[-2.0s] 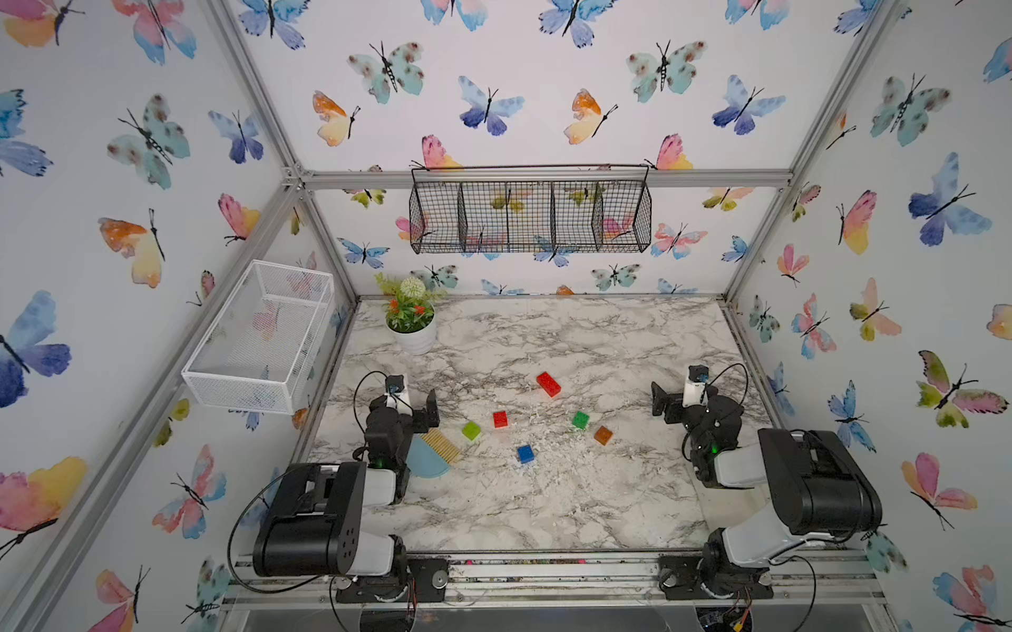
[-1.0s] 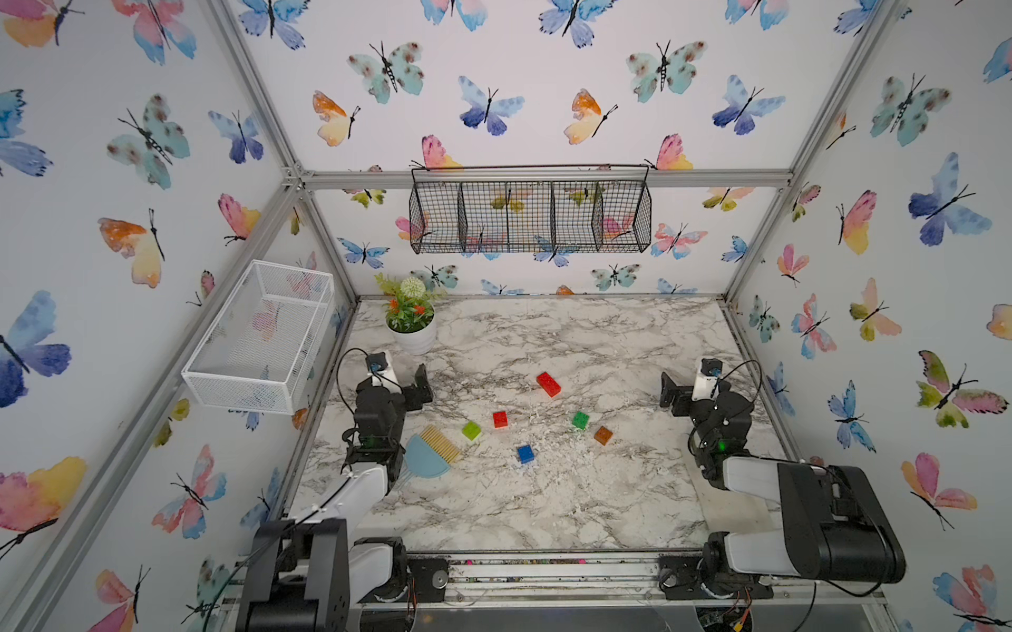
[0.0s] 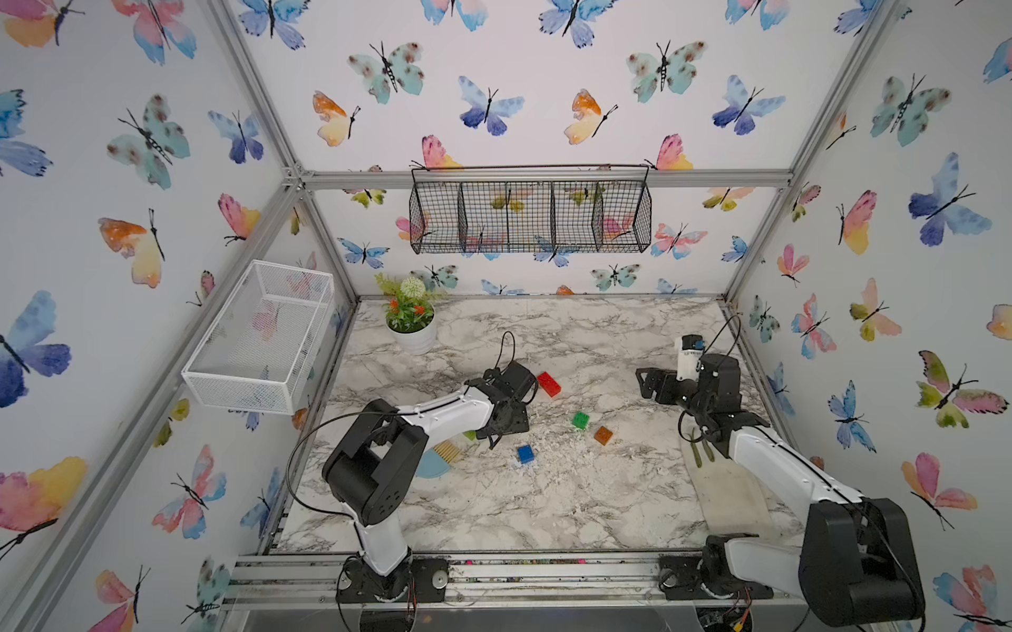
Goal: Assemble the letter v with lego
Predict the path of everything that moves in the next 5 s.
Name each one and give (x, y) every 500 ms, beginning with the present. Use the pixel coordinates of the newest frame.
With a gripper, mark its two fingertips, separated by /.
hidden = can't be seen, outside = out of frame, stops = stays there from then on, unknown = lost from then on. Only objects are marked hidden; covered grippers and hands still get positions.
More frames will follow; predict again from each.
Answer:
long red brick: (547, 382) (547, 382) (547, 382) (547, 382) (547, 382) (547, 382) hidden (586, 375) (597, 386) (600, 389) (580, 402)
left gripper: (493, 425)/(516, 427) (493, 422)/(509, 422) (511, 419)/(527, 417) (519, 417)/(538, 416) (481, 379)/(495, 397) (509, 433)/(516, 458) (524, 436)/(530, 460) (529, 443)/(534, 461) (525, 444)/(530, 460) (527, 441)/(532, 460) (514, 414)/(519, 439)
right gripper: (642, 397)/(637, 371) (640, 398)/(636, 371) (639, 404)/(629, 381) (625, 416)/(612, 393) (560, 405)/(551, 389) (553, 397)/(542, 382) (563, 398)/(552, 383) (590, 389)/(579, 374) (600, 400)/(589, 385) (604, 405)/(593, 390) (588, 419)/(578, 403)

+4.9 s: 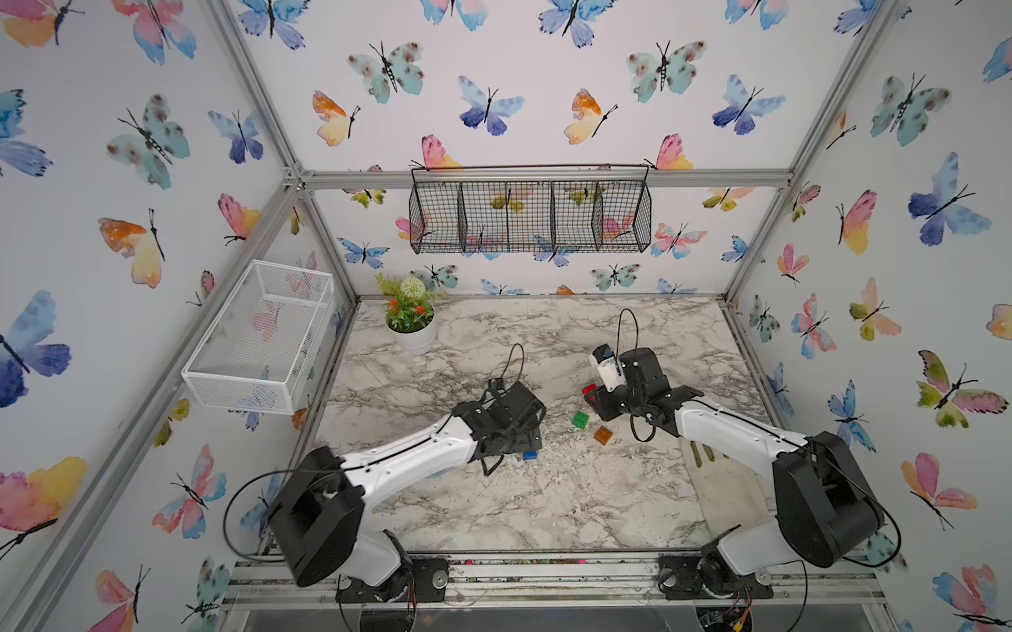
long red brick: (593, 395) (528, 430) (522, 447) stops
left gripper: (534, 423)/(536, 447) (433, 378)/(449, 404) (422, 382)/(436, 411) stops
right gripper: (601, 412)/(588, 397) (534, 444)/(534, 428) (527, 458)/(527, 442) stops

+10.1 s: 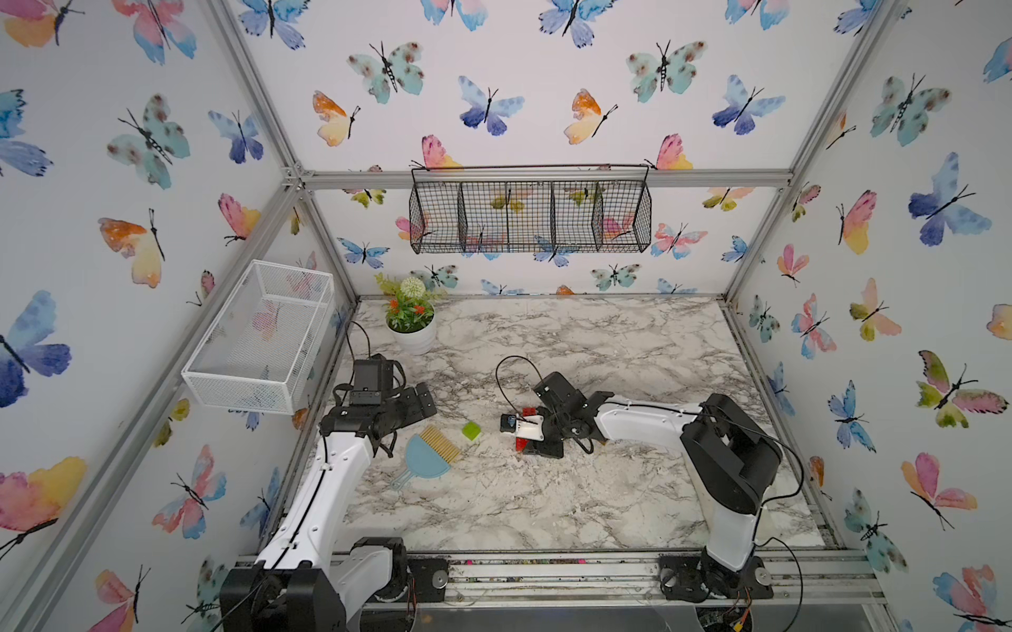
left gripper: (422, 382)/(436, 411) (423, 382)/(437, 411) (427, 383)/(443, 408) (440, 384)/(462, 401) (443, 385)/(466, 401) (463, 393)/(485, 409) (504, 413)/(520, 431) (511, 416)/(525, 436) stops
right gripper: (525, 452)/(527, 436) (520, 450)/(525, 434) (518, 449)/(523, 433) (518, 448)/(523, 432) (524, 447)/(529, 428) (537, 441)/(544, 418) (570, 420)/(565, 400) (575, 424)/(569, 405) stops

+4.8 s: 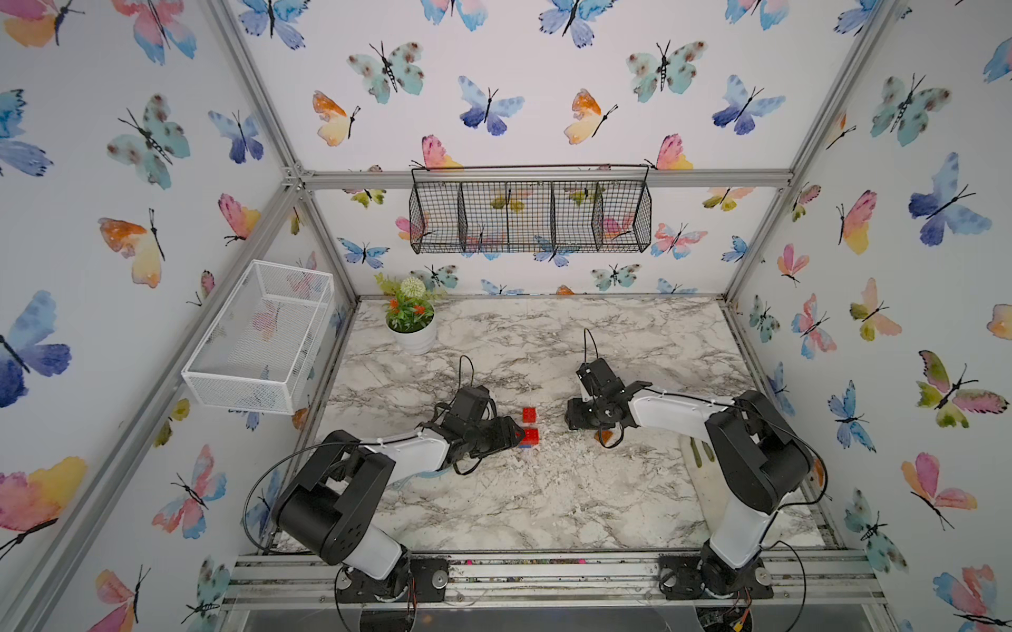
right gripper: (572, 427)/(569, 411) (571, 428)/(567, 412) (563, 428)/(560, 412) (547, 429)/(544, 413) (538, 432)/(534, 416) (538, 433)/(534, 418) (537, 435)/(534, 419) (536, 437)/(533, 421) (536, 438)/(533, 422) (532, 432)/(528, 416) (551, 419)/(544, 404)

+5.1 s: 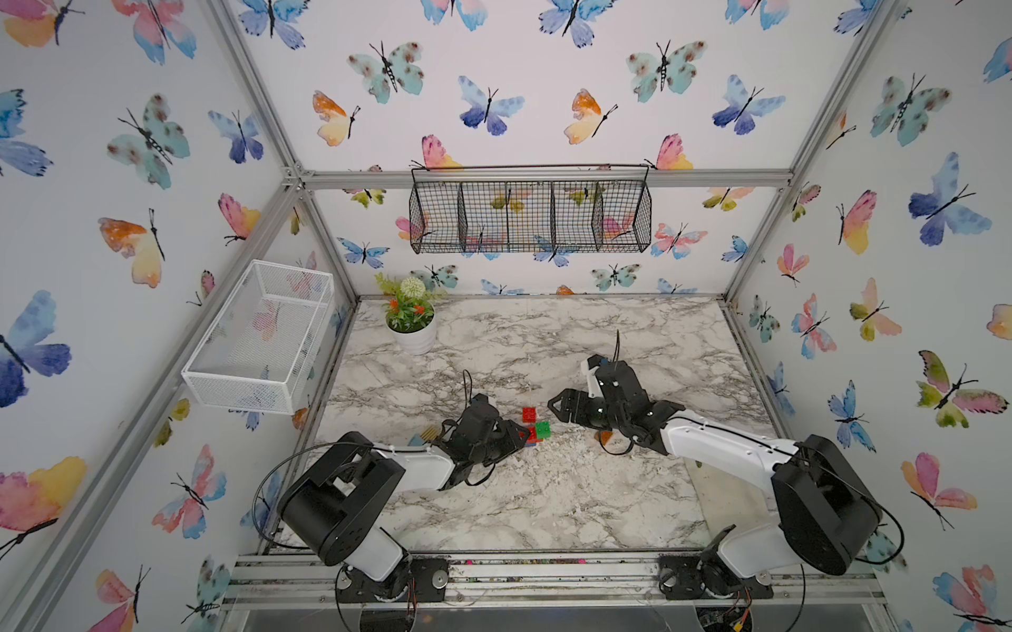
left gripper: (520, 427)/(528, 441) (520, 427)/(528, 441) (520, 427)/(528, 441) (520, 427)/(528, 441) (520, 427)/(528, 441) (520, 427)/(528, 441) (520, 425)/(529, 441) (501, 419)/(514, 440) (470, 414)/(482, 437) stops
right gripper: (557, 417)/(549, 403) (552, 439)/(544, 425) (550, 441)/(543, 425) (546, 442)/(538, 427) (544, 442)/(536, 428) (544, 442)/(536, 428) (545, 439)/(535, 424) (548, 434)/(534, 417) (559, 431)/(544, 413) stops

